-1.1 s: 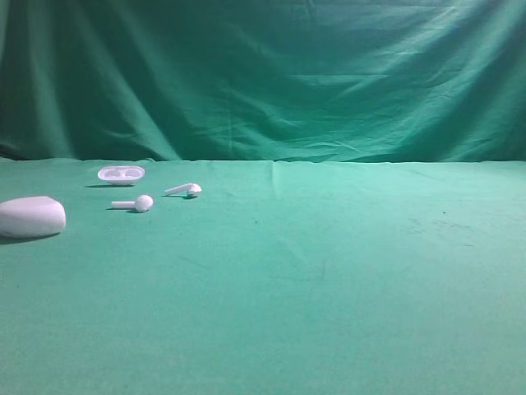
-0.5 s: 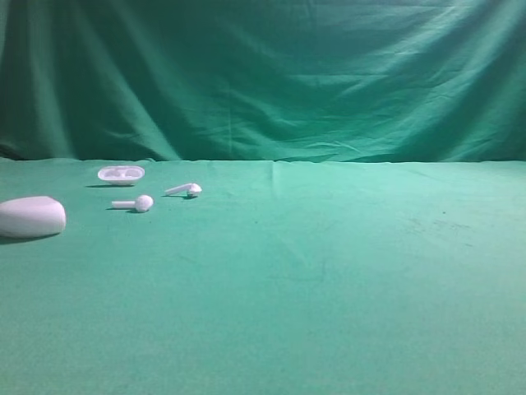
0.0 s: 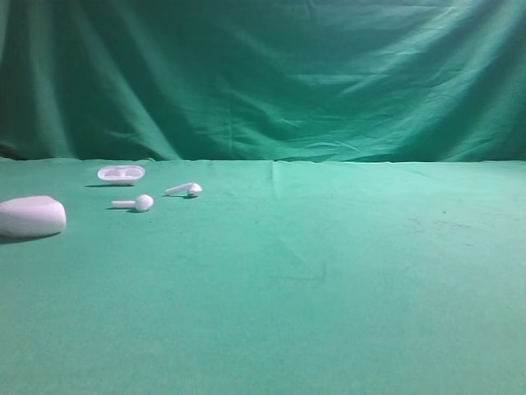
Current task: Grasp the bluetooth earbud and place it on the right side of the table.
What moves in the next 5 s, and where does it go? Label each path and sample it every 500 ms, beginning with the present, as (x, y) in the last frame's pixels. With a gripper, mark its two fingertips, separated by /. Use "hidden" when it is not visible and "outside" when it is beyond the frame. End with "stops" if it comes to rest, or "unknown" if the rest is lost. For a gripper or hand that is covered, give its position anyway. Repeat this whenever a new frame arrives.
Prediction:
white bluetooth earbud: (185, 189) (185, 189) (185, 189) (185, 189) (185, 189) (185, 189) (185, 189) (199, 187) (228, 70) (445, 80) (523, 193)
black robot gripper: outside outside outside outside (201, 132)/(246, 134) (176, 186)/(224, 179) (174, 193)/(220, 187) (190, 189)/(209, 184) (220, 70)/(233, 67) (434, 83)/(452, 78) (510, 193)/(524, 190)

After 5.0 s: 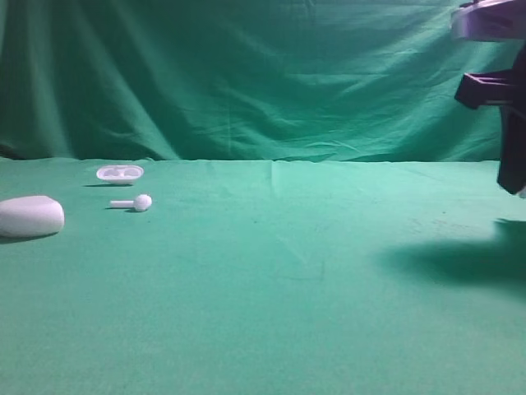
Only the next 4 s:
white bluetooth earbud: (523, 193) (522, 209) stops
black robot gripper: (510, 193)/(524, 190) (494, 214)/(524, 210) (467, 209)/(476, 206) (476, 110)/(484, 108) outside outside outside outside outside

